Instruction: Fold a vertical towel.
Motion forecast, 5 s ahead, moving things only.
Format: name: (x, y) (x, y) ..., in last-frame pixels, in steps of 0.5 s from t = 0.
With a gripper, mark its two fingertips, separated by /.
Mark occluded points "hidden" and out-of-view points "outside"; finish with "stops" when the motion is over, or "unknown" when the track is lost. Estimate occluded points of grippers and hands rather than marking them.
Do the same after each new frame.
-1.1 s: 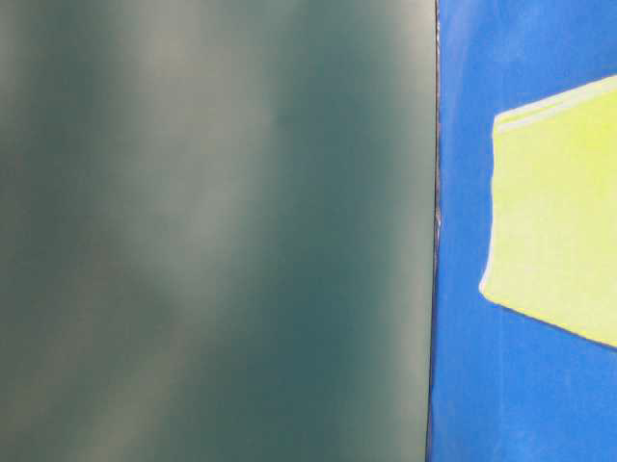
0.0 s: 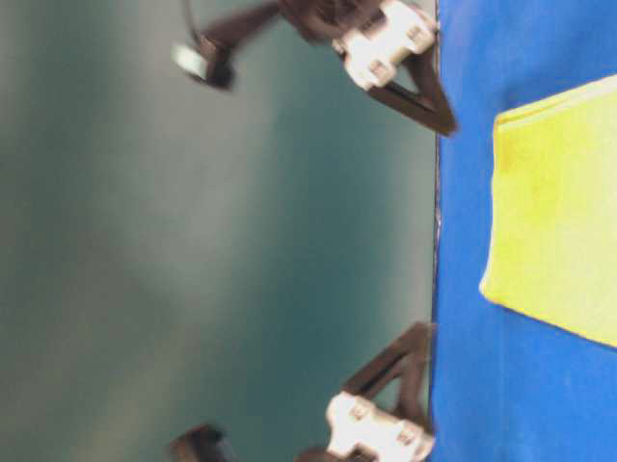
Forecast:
yellow towel: (558, 210) (558, 210) (555, 208) (544, 208) (524, 210) (500, 206) (513, 206) (562, 201) (576, 202) stops
left gripper: (431, 325)/(419, 324) (506, 277)/(496, 274) (497, 281)/(491, 279) (464, 279)/(458, 276) (425, 281)/(419, 278) (387, 295)/(381, 292) (425, 319)/(417, 315) (557, 335)/(548, 331) (593, 334)/(582, 329) (559, 395)/(530, 365) (531, 445)/(487, 395)
right gripper: (454, 130)/(447, 134) (514, 141)/(508, 147) (503, 138)/(498, 142) (478, 139)/(473, 142) (443, 136)/(437, 139) (390, 133)/(384, 137) (422, 110)/(415, 115) (533, 96)/(525, 101) (567, 102)/(558, 108) (551, 62)/(527, 82) (397, 29)/(374, 51)

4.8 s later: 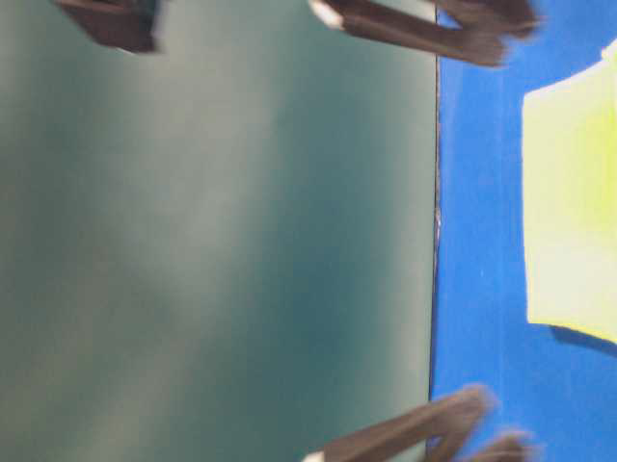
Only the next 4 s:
right gripper: (536, 27)/(499, 60) (241, 31)/(231, 40) outside outside outside outside outside outside outside

